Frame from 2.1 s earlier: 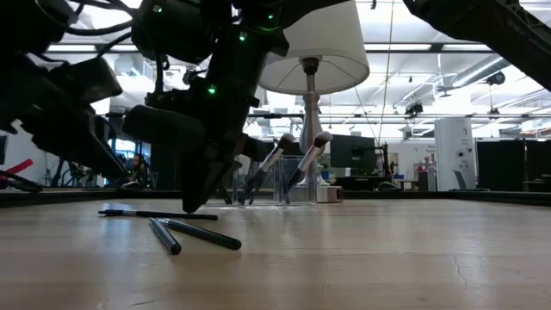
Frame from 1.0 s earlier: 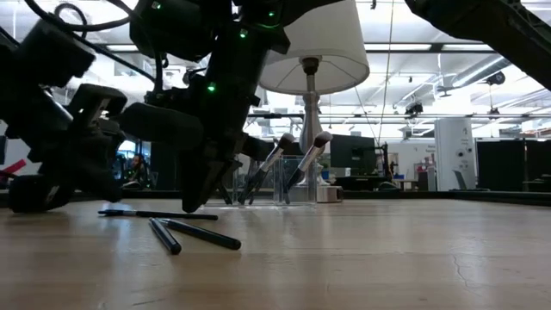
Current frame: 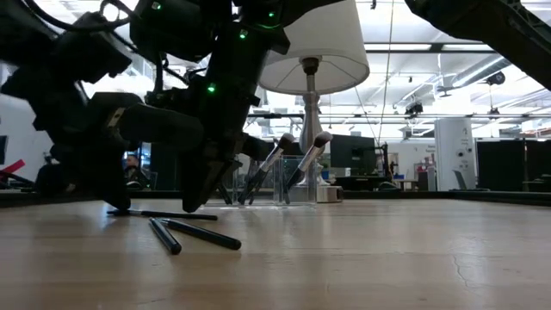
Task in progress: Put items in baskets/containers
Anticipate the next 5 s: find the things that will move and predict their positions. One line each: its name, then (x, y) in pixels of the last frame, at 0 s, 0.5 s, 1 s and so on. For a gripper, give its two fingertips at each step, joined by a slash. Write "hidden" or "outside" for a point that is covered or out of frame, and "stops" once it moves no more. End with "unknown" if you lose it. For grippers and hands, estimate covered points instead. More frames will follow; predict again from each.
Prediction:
black flat-tipped makeup brush: (163, 214) (164, 215) (166, 215) (166, 215) (166, 215) (169, 215) (173, 215) (174, 215) (170, 215) (174, 186) (187, 145)
robot's left gripper: (121, 212)/(121, 212) (113, 227)/(113, 227) (118, 224)/(118, 224) (118, 224)/(118, 224) (116, 226)/(116, 226) (119, 224)/(119, 224) (126, 220)/(126, 220) (130, 216)/(130, 216) (130, 199)/(130, 199) (129, 173)/(129, 173) (127, 146)/(127, 146)
robot's right gripper: (190, 208)/(190, 208) (186, 162)/(187, 162) (140, 159)/(158, 160) (151, 200)/(170, 198) (174, 227)/(188, 223) (205, 246)/(211, 246) (209, 250)/(211, 249) (203, 235)/(204, 235) (200, 221)/(200, 221) (195, 191)/(196, 191) (200, 147)/(201, 147)

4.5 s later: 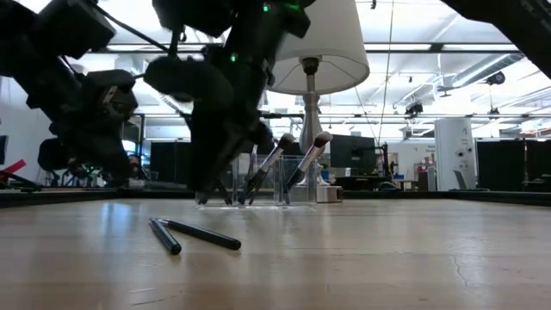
black flat-tipped makeup brush: (174, 186) (187, 145) (197, 112) (195, 111) (193, 109) (192, 108) (190, 106) (186, 100) (183, 95) stops
robot's left gripper: (129, 173)/(129, 173) (127, 146)/(127, 146) (152, 114)/(153, 112) (163, 97)/(166, 82) (164, 106)/(167, 91) (169, 110)/(173, 95) (178, 105)/(182, 91) (183, 107)/(186, 92) (185, 105)/(188, 90) (187, 97)/(188, 89) (187, 95)/(187, 94)
robot's right gripper: (195, 191)/(196, 191) (200, 147)/(201, 147) (210, 115)/(210, 115) (205, 113)/(206, 113) (205, 113)/(205, 113) (200, 110)/(201, 111) (199, 110)/(199, 110) (195, 107)/(196, 108) (187, 99)/(187, 99) stops

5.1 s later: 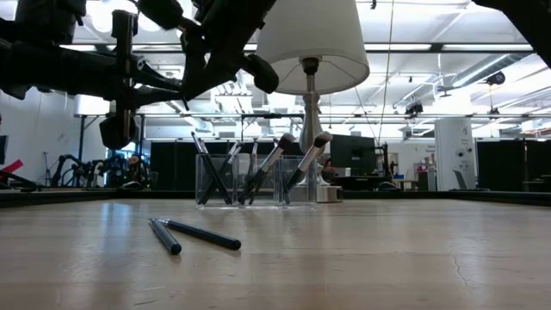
black flat-tipped makeup brush: (181, 93) (179, 52) (177, 10) hidden hidden hidden hidden hidden (226, 12) (297, 39) (310, 69)
robot's left gripper: (187, 94)/(187, 93) (186, 55)/(185, 54) outside outside outside outside outside outside (169, 14)/outside (139, 72)/(133, 52) (132, 46)/(124, 25)
robot's right gripper: (183, 94)/(185, 96) (178, 26)/(198, 43) outside/(183, 2) outside outside outside outside outside outside (309, 15)/(310, 15) (307, 58)/(308, 58)

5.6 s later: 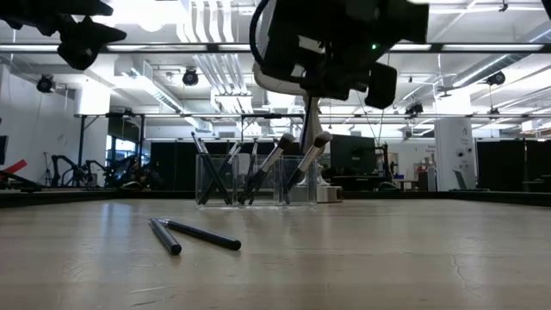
black flat-tipped makeup brush: (308, 105) (300, 145) (297, 159) (296, 160) (296, 160) (296, 160) hidden hidden hidden (296, 160) (296, 160)
black fine-tipped makeup brush: (164, 234) (164, 234) (164, 234) (164, 234) (164, 234) (164, 234) (151, 234) (105, 230) (132, 224) stops
black small-headed makeup brush: (198, 232) (198, 232) (198, 232) (198, 232) (198, 232) (198, 232) (203, 234) (222, 237) (215, 228) (211, 224) (211, 224)
robot's left gripper: (129, 47)/(120, 28) (129, 49)/(120, 30) (130, 52)/(123, 34) (123, 71)/(118, 53) (107, 107)/(100, 82) (114, 156)/(104, 134) (152, 154)/(135, 141) (172, 189)/(154, 186) (158, 225)/(138, 224) (152, 225)/(134, 224) (152, 225)/(136, 224)
robot's right gripper: (309, 92)/(310, 92) (304, 112)/(305, 112) (286, 106)/(302, 109) (219, 60)/(239, 76) (185, 130)/(215, 143) (203, 193)/(239, 197) (223, 222)/(254, 220) (249, 239)/(272, 234) (243, 228)/(265, 223) (223, 163)/(237, 161) (189, 185)/(201, 183)

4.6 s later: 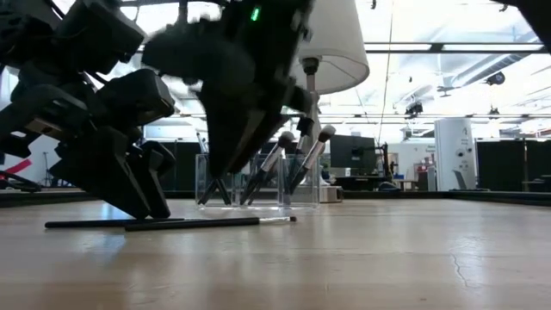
black fine-tipped makeup brush: (135, 222) (135, 223) (135, 223) (134, 223) (133, 223) (132, 223) (130, 220) (129, 216) stops
black small-headed makeup brush: (210, 224) (211, 224) (219, 226) (222, 228) (218, 228) (215, 227) (214, 227) (214, 227) (214, 227) (217, 227) (219, 227)
robot's left gripper: (152, 225)/(135, 224) (152, 225)/(136, 225) (152, 225)/(138, 225) (152, 226)/(138, 224) (153, 225)/(139, 224) (153, 225)/(139, 224) (153, 225)/(139, 225) (149, 219)/(134, 218) (100, 172)/(81, 161) (76, 195)/(52, 191) (63, 219)/(43, 222)
robot's right gripper: (220, 171)/(234, 169) (196, 199)/(206, 196) (200, 210)/(208, 208) (217, 198)/(219, 199) (213, 211)/(214, 211) (210, 201)/(211, 201) (222, 219)/(223, 219) (221, 222)/(222, 222) (222, 223)/(223, 224) (215, 222)/(216, 222) (214, 222)/(215, 222)

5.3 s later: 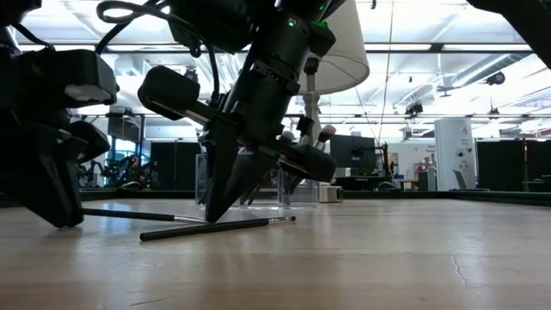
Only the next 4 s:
black fine-tipped makeup brush: (125, 214) (131, 196) (138, 79) hidden hidden hidden hidden hidden hidden
robot's left gripper: (70, 222)/(65, 222) (79, 205)/(78, 205) (140, 81)/(140, 81) outside outside outside outside outside outside
robot's right gripper: (211, 221)/(212, 222) (211, 187)/(212, 187) (260, 21)/(271, 29) outside outside outside outside outside outside

